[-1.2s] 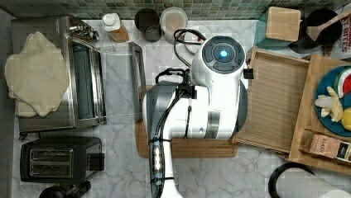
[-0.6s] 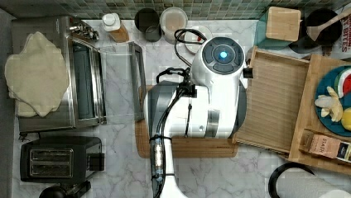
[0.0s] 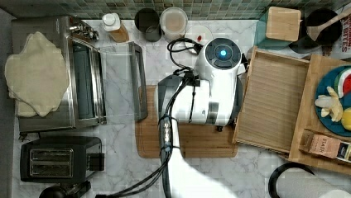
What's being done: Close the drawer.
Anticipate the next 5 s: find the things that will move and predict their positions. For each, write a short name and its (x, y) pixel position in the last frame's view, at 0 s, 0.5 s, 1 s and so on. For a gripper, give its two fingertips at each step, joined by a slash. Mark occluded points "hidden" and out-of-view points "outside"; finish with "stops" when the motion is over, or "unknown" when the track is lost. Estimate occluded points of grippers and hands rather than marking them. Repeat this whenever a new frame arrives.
wooden drawer: (273, 102) (273, 102) (273, 102) (274, 102) (282, 104) (300, 108) (310, 110) (320, 112) stops
gripper: (205, 88)/(201, 86) (208, 88)/(204, 86) (220, 89)/(215, 88) (230, 87)/(226, 86) (240, 90)/(235, 89) (262, 93)/(257, 92) (288, 99)/(283, 98) stops

